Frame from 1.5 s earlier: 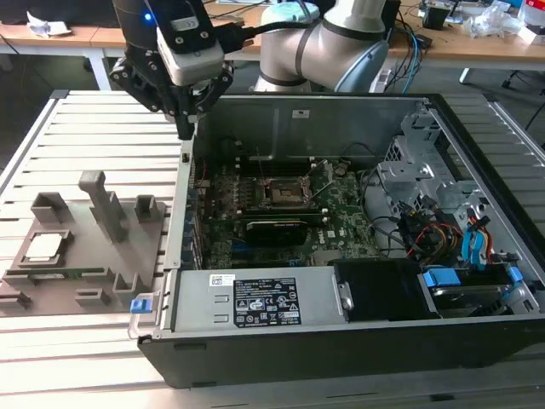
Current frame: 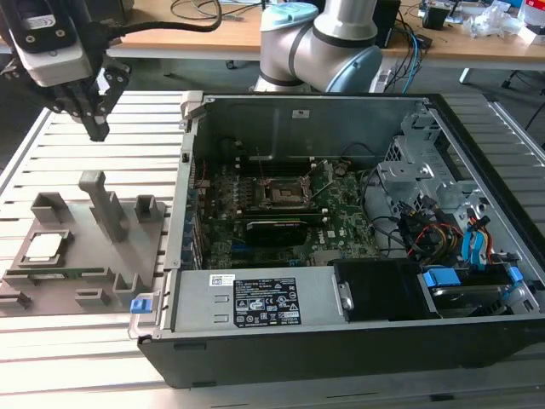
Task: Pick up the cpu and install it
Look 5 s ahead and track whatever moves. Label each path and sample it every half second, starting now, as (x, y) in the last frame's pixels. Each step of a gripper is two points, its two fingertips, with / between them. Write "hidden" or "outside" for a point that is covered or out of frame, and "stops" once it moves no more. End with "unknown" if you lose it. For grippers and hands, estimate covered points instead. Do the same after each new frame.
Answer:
gripper: (105, 143)/(104, 143) (87, 143)/(86, 143) (67, 144)/(67, 144) (38, 144)/(38, 144) (22, 145)/(22, 145) outside outside outside stops

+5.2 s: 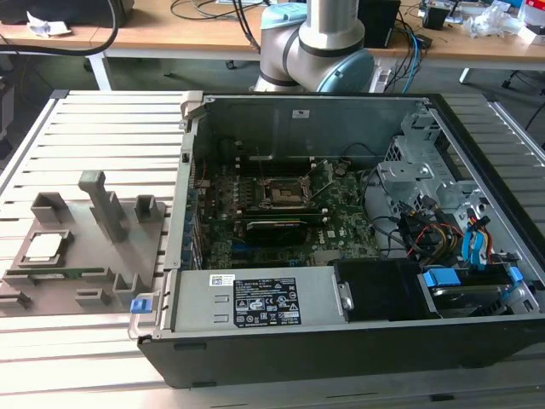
gripper: outside (10, 160)/outside (14, 159)/outside (15, 160)/outside (16, 166)/outside (19, 170)/outside (22, 174)/outside (25, 179)/outside (28, 183)/outside (32, 188)/outside (34, 190)/outside

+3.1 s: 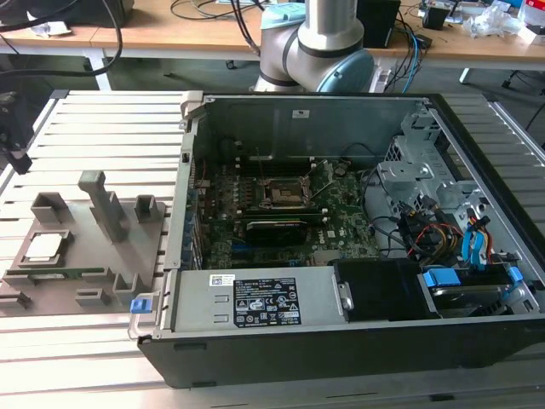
gripper: (22, 175)/outside (26, 180)/outside (29, 184)/outside (32, 188)/outside (34, 191)/outside (37, 196)/outside (40, 199)/(0, 200) (43, 203)/(4, 205) (46, 207)/(8, 208) (49, 212)/(11, 213) (52, 216)/(15, 217)

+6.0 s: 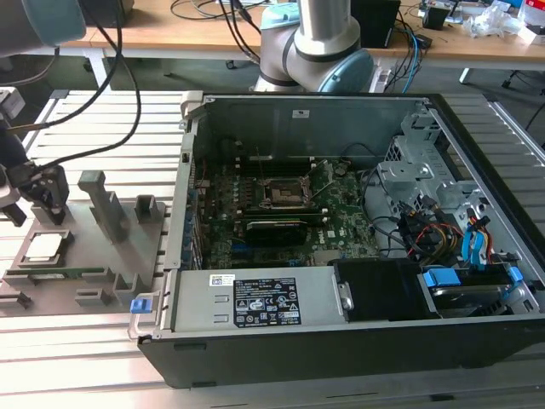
gripper: (59, 226)/(23, 227) (59, 231)/(23, 232) (55, 242)/(19, 244) (59, 250)/(24, 252) (61, 251)/(26, 253) (62, 251)/(28, 253) (63, 252)/(29, 253) (63, 252)/(29, 254) (61, 252)/(32, 254) (63, 251)/(28, 253) (61, 250)/(27, 252)

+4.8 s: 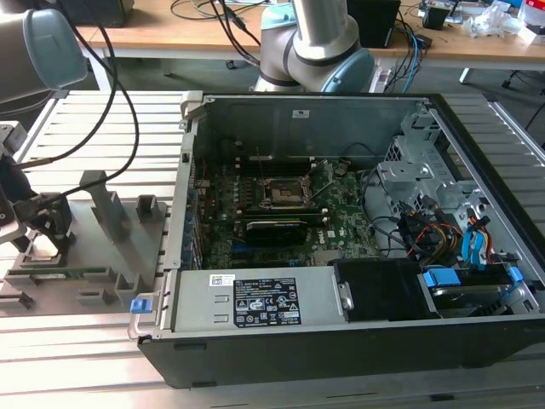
silver square CPU: (45, 246) (45, 246) (45, 246) (45, 246) (45, 246) (45, 246) (45, 246) (44, 245) (41, 242) (36, 236) (33, 232)
gripper: (62, 250)/(27, 252) (61, 250)/(26, 251) (61, 250)/(26, 252) (64, 250)/(30, 252) (65, 251)/(30, 253) (63, 252)/(33, 253) (62, 252)/(33, 253) (62, 252)/(32, 253) (60, 249)/(30, 250) (56, 243)/(26, 245) (52, 238)/(21, 239)

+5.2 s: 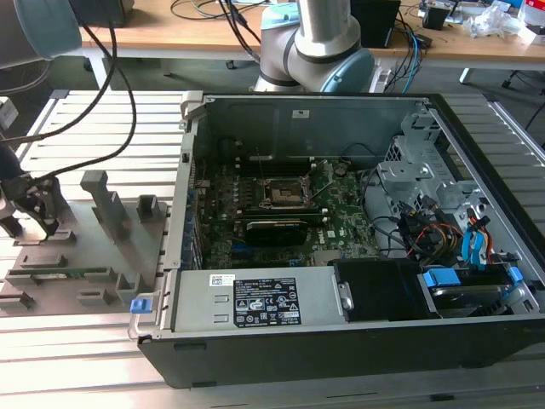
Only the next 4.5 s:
silver square CPU: (32, 231) (27, 227) (23, 222) (18, 217) (13, 211) (9, 205) (5, 200) hidden hidden hidden
gripper: (51, 235)/(19, 237) (49, 232)/(17, 234) (44, 226)/(11, 228) (41, 222)/(7, 223) (37, 216)/(3, 218) (32, 211)/outside (28, 205)/outside (24, 199)/outside (17, 190)/outside (11, 182)/outside

